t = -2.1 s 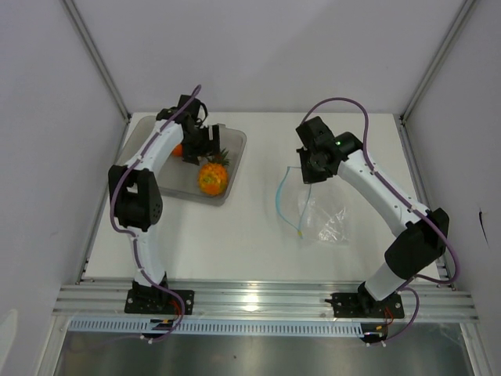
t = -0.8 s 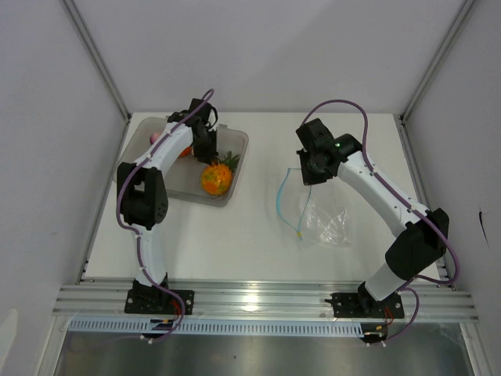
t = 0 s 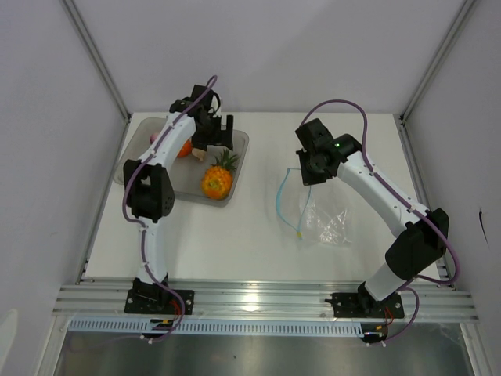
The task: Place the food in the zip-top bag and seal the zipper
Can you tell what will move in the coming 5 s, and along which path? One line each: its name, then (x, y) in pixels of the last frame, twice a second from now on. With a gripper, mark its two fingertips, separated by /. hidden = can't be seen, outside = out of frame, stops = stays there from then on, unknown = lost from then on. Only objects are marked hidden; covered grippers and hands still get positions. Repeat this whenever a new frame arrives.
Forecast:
toy pineapple: (219, 178) (219, 178) (218, 178) (220, 171) (223, 160) (227, 151) (246, 164) (268, 179) (267, 184) (265, 189) (263, 186)
clear zip-top bag with blue zipper: (315, 210) (315, 210) (314, 210) (313, 210) (312, 210) (309, 208) (302, 208) (292, 209) (290, 203) (288, 197) (284, 191)
grey translucent plastic tray: (182, 161) (182, 161) (182, 161) (184, 160) (188, 157) stops
robot's left gripper: (209, 150)/(232, 150) (213, 162)/(235, 162) (222, 168)/(231, 168) (219, 158)/(224, 157) (227, 134)/(230, 132) (221, 138)/(224, 136) (248, 129)/(251, 129) (267, 155)/(269, 158) (265, 163)/(267, 166) (264, 165)/(266, 168) (263, 159)/(266, 161)
robot's right gripper: (309, 183)/(309, 183) (308, 183)/(308, 183) (307, 184)/(307, 184) (307, 184)/(307, 184) (307, 184)/(307, 184) (301, 182)/(301, 182) (294, 179)/(294, 179) (282, 179)/(282, 179) (279, 179)/(279, 179) (273, 172)/(273, 172) (268, 172)/(268, 172)

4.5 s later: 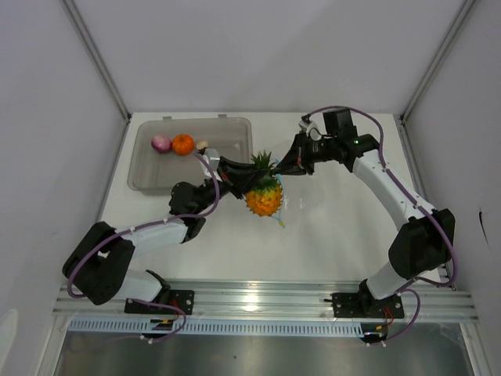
toy pineapple: (265, 189) (263, 186) (262, 184) (263, 191) (265, 197) (267, 179) (267, 185) (280, 194) (290, 207) (280, 202) (263, 180)
clear zip-top bag with blue zipper: (288, 197) (284, 191) (280, 185) (284, 187) (287, 189) (291, 188) (299, 200) (310, 203) (314, 207) (311, 209) (285, 208)
robot's left gripper: (265, 165)/(266, 168) (263, 159)/(266, 162) (263, 157)/(265, 160) (263, 159)/(265, 162) (271, 174)/(272, 177) (273, 148)/(276, 149) (269, 156)/(272, 156) (278, 168)/(279, 169) (291, 178)/(292, 178) (285, 177)/(285, 178) (262, 156)/(263, 157)
robot's right gripper: (273, 172)/(273, 172) (268, 173)/(268, 173) (267, 168)/(267, 168) (267, 166)/(267, 166) (268, 166)/(268, 166) (275, 152)/(275, 152) (276, 161)/(276, 161) (278, 163)/(278, 163) (280, 169)/(280, 169) (280, 171)/(280, 171) (287, 174)/(287, 174)

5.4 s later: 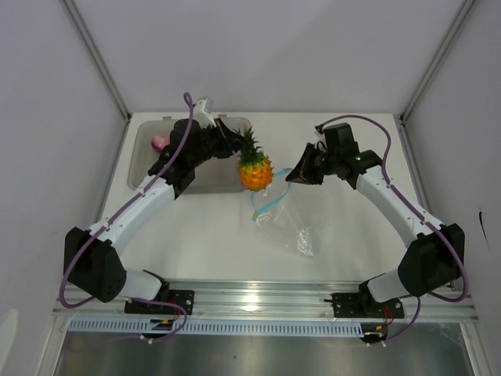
toy pineapple: (254, 164) (229, 164) (215, 160) (213, 154) (212, 153) (212, 153) (212, 153) (212, 153) (216, 154) (221, 156) (221, 157)
clear zip-top bag with blue zipper: (288, 212) (300, 213) (305, 212) (304, 209) (308, 204) (308, 201) (307, 204) (306, 205) (305, 207) stops
robot's left gripper: (245, 139)/(246, 139) (202, 137)/(203, 136) (195, 159)/(204, 146) (179, 167)/(192, 145) (194, 145)/(218, 140) (196, 156)/(205, 153) (192, 158)/(192, 158) (192, 140)/(192, 140) (202, 157)/(202, 157) (221, 173)/(221, 173) (207, 156)/(224, 152)
robot's right gripper: (287, 179)/(287, 179) (291, 182)/(291, 182) (292, 182)/(292, 182) (289, 179)/(289, 179) (293, 175)/(293, 175) (288, 179)/(288, 179) (289, 182)/(289, 182) (289, 183)/(289, 183) (286, 186)/(286, 186) stops

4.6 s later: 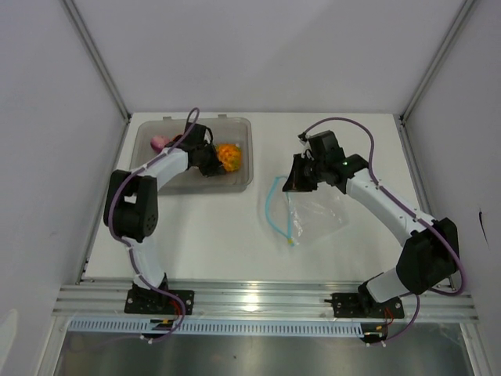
toy pineapple: (221, 157) (221, 157) (221, 158) (221, 162) (221, 165) (221, 164) (221, 164) (221, 163) (221, 161) (221, 149) (223, 132)
white garlic bulb: hidden hidden (198, 167) (203, 176) (207, 183) (206, 182) (204, 181) (206, 182) (208, 182) (216, 183) (223, 183)
robot's left gripper: (226, 173)/(226, 173) (205, 142)/(225, 140) (200, 128)/(218, 124) (210, 159)/(225, 151) (204, 168)/(221, 162) (202, 172)/(223, 174) (191, 146)/(214, 152) (200, 155)/(218, 166) (204, 168)/(215, 176) (211, 165)/(211, 165) (209, 143)/(209, 143)

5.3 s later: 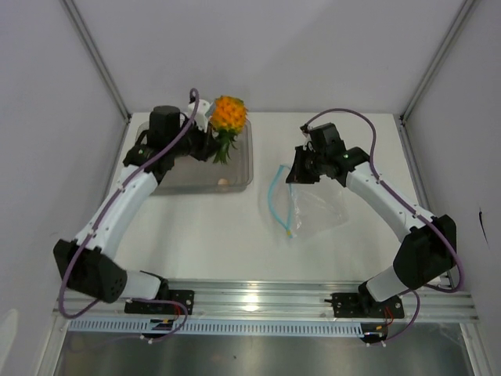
toy pineapple: (227, 123) (256, 188) (271, 202) (280, 202) (291, 197) (286, 187) (298, 202) (298, 218) (298, 215) stops
clear zip-top bag with blue zipper: (306, 202) (311, 194) (308, 194) (302, 194) (299, 192) (288, 186) (292, 207) (291, 211) (291, 206) stops
robot's left gripper: (220, 146)/(220, 146) (242, 208)/(242, 208) (257, 219)/(257, 219) (269, 214)/(269, 214) (276, 207)/(276, 207) (282, 192)/(282, 192) (272, 194)/(290, 198) (242, 183)/(260, 196) (216, 178)/(241, 176) (188, 154)/(210, 143) (171, 147)/(192, 134)
robot's right gripper: (288, 181)/(288, 181) (294, 173)/(294, 173) (291, 173)/(291, 173) (282, 178)/(282, 178) (282, 191)/(282, 191) (276, 190)/(276, 190) (280, 189)/(280, 189) (290, 183)/(290, 183) (300, 178)/(300, 178) stops

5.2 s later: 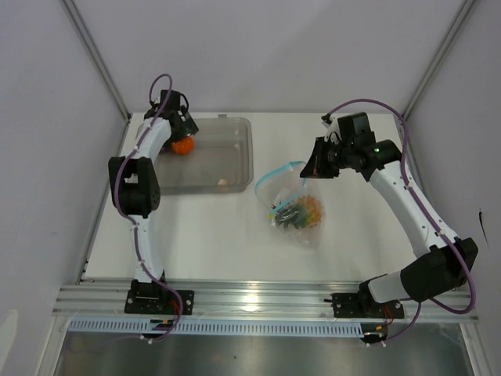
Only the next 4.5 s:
small orange pumpkin: (182, 144) (182, 144) (181, 144) (180, 145) (179, 152) (212, 143) (253, 149) (279, 172) (286, 185) (298, 188)
robot's left gripper: (172, 146)/(192, 134) (175, 145)/(195, 133) (173, 156)/(191, 143) (178, 156)/(190, 145) (176, 163)/(189, 152) (192, 148)/(206, 137) (257, 163)/(271, 160) (272, 186)/(287, 188) (275, 196)/(290, 199) (280, 200)/(299, 206)

